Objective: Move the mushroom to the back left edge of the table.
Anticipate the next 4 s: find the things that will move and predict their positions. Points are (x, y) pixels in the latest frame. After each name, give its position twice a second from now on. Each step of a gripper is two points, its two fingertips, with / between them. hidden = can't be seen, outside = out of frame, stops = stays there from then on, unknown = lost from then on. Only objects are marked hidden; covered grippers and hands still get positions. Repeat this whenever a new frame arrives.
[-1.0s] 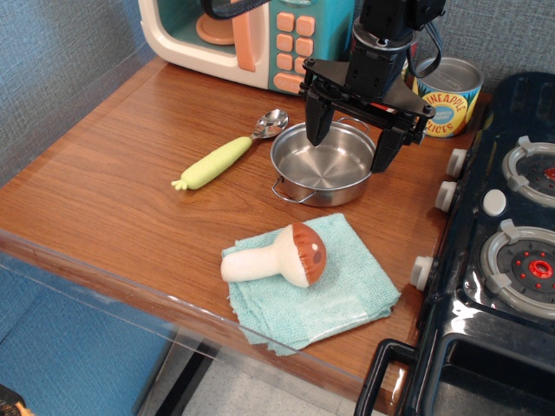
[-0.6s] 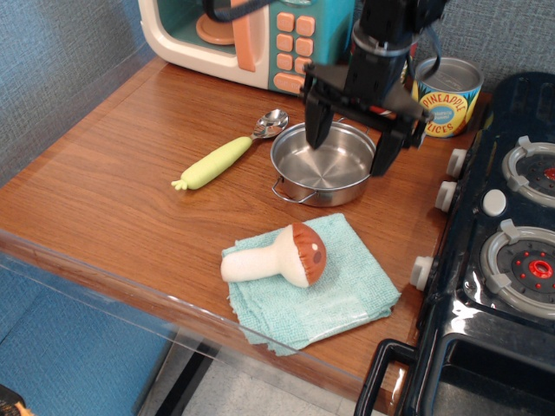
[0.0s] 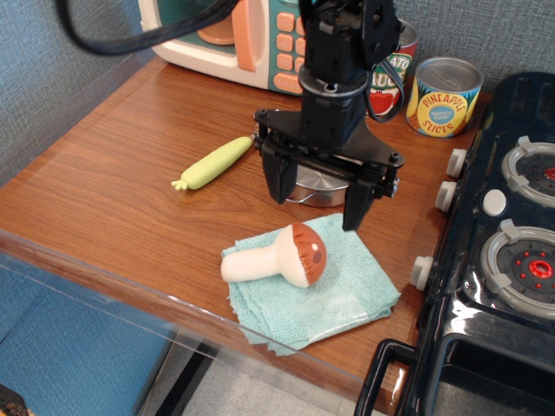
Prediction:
plush mushroom: (279, 257) (282, 259) (288, 262) (269, 192) (194, 79) (149, 81) (119, 77) (125, 92) (127, 95)
light blue cloth: (310, 283) (313, 286) (318, 291) stops
black robot gripper: (280, 203)/(349, 231) (283, 221)/(343, 245) (295, 244)/(337, 266) (276, 170)/(313, 183) (197, 59)/(231, 60) (150, 65)/(181, 66) (117, 63)/(147, 63) (103, 62)/(154, 63) (107, 74)/(163, 75)

